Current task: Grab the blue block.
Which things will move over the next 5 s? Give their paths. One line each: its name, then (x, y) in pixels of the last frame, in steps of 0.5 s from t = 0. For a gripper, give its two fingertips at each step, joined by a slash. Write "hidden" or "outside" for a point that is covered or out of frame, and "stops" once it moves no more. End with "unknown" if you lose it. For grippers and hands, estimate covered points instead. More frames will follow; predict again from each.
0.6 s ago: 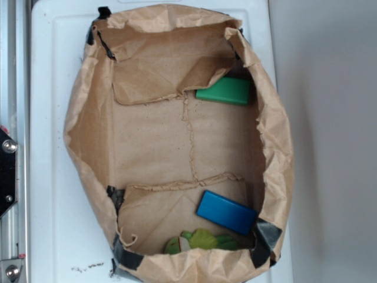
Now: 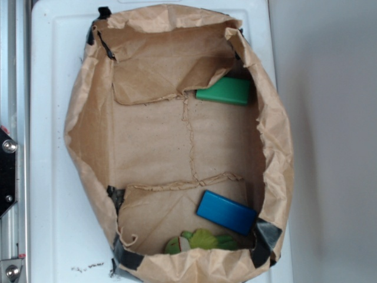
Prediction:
black robot gripper: outside outside outside (200, 247)/(222, 135) (203, 236)/(226, 130) (202, 227)/(223, 126) (198, 195)/(219, 109) (187, 201)/(211, 112) (168, 224)/(196, 127) (179, 225)/(207, 138) (197, 225)/(221, 147)

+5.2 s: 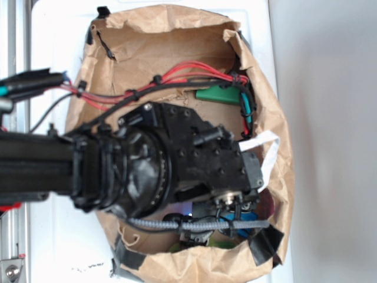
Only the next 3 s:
blue block: (227, 212) (226, 214) (226, 215) hidden hidden hidden (208, 152)
black robot gripper: (199, 227)/(229, 153) (204, 229)/(233, 163) (215, 231)/(233, 174) (216, 232)/(233, 181) (214, 224)/(230, 178) (207, 203)/(223, 159) (201, 181)/(216, 141)

